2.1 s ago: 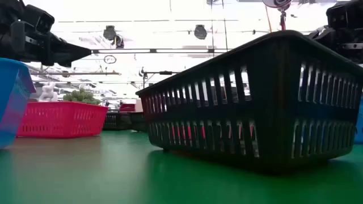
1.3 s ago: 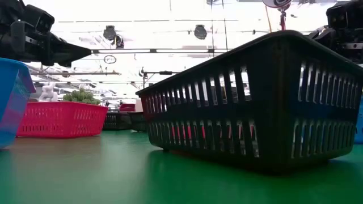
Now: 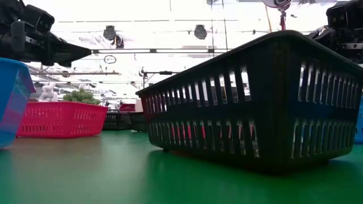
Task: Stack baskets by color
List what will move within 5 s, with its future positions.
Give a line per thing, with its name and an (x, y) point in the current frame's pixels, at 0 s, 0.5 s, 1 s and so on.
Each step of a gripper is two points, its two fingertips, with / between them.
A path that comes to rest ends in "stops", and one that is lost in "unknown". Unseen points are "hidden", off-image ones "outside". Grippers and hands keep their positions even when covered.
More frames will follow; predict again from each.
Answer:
robot's left gripper: (91, 52)/(90, 51) (91, 52)/(90, 51) (91, 52)/(90, 51) (89, 51)/(88, 50) (85, 24)/(85, 24) outside outside outside outside (114, 7)/outside (67, 73)/(50, 70)
robot's right gripper: (284, 57)/(284, 57) (284, 57)/(284, 57) (284, 58)/(284, 58) (284, 57)/(284, 57) (282, 55)/(282, 55) (280, 26)/(280, 26) outside outside (242, 6)/(242, 6) (243, 19)/(243, 19) (242, 20)/(242, 20)

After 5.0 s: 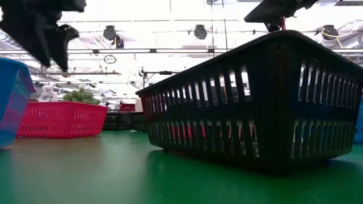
red plastic basket: (60, 120) (60, 120) (64, 119) (73, 116) (73, 119) (73, 120) (94, 92) (120, 57) (147, 23) (160, 9) (163, 8)
robot's left gripper: (67, 73)/(50, 70) (48, 102)/(28, 103) (40, 111)/(38, 111) (47, 105)/(45, 106) (65, 99)/(45, 103) (105, 86)/(108, 80) (104, 115)/(109, 116) (125, 68)/(125, 67) outside outside outside
robot's right gripper: (242, 20)/(242, 20) (242, 24)/(242, 24) (244, 20)/(244, 20) (244, 19)/(244, 19) (244, 20)/(244, 20) (243, 19)/(243, 19) (244, 20)/(244, 20) (247, 15)/(247, 15) stops

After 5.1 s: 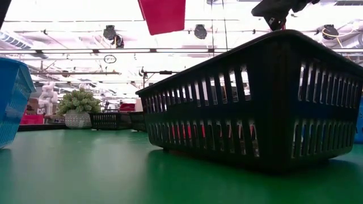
red plastic basket: (163, 9) (175, 14) (188, 32) (195, 61) (200, 86) (203, 100) (203, 113) (203, 118) stops
robot's left gripper: outside outside (195, 18)/(195, 18) (213, 32)/(213, 32) (214, 70)/(214, 70) (211, 87)/(211, 88) (205, 96)/(208, 98) (204, 50)/(207, 47) (172, 32)/(174, 28) (155, 31)/(156, 25) (159, 14)/(159, 5)
robot's right gripper: (249, 14)/(249, 14) (251, 17)/(251, 17) (252, 18)/(252, 18) (266, 7)/(266, 7) (272, 7)/(272, 7) (272, 7)/(272, 7) (272, 7)/(272, 7) (273, 21)/(273, 21) (302, 30)/(300, 31) (307, 65)/(306, 70) (318, 75)/(320, 81)

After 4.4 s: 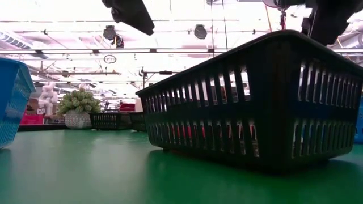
blue plastic basket: (339, 120) (339, 120) (339, 120) (339, 120) (339, 120) (339, 120) (339, 120) (343, 118) (346, 56) (356, 37) hidden
robot's left gripper: (154, 33)/(155, 28) (159, 16)/(160, 7) (155, 7)/outside outside outside outside outside outside outside outside outside
robot's right gripper: (303, 55)/(301, 61) (320, 75)/(321, 80) (319, 92)/(323, 99) (332, 94)/(335, 101) (344, 73)/(348, 81) (331, 91)/(335, 96) (332, 115)/(337, 116) (345, 115)/(345, 116) outside outside outside

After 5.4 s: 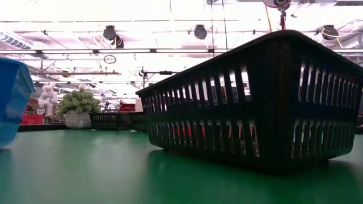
robot's left gripper: outside outside (164, 1)/outside (164, 1)/outside (164, 1)/outside (164, 0)/outside outside (166, 5)/outside (151, 56)/(155, 54) (146, 78)/(146, 80) (145, 84)/(140, 87)
robot's right gripper: outside outside outside outside outside outside outside outside outside (298, 28)/(298, 28) (274, 40)/(274, 40)

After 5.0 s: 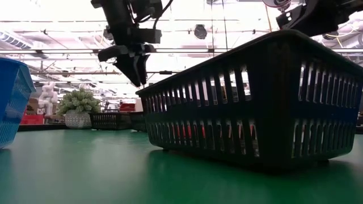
black plastic basket: (151, 122) (151, 122) (151, 122) (150, 118) (144, 97) (130, 78) (118, 86) (116, 95) (113, 102) (112, 104) (112, 106)
robot's left gripper: (145, 84)/(140, 87) (144, 98)/(135, 104) (141, 112)/(136, 116) (138, 124)/(136, 125) (143, 98)/(143, 98) (126, 77)/(126, 77) (115, 87)/(115, 88) (113, 100)/(113, 100) (110, 104)/(110, 104) (110, 103)/(108, 104) (113, 102)/(109, 105)
robot's right gripper: (274, 40)/(274, 40) (269, 39)/(269, 39) (267, 35)/(267, 35) stops

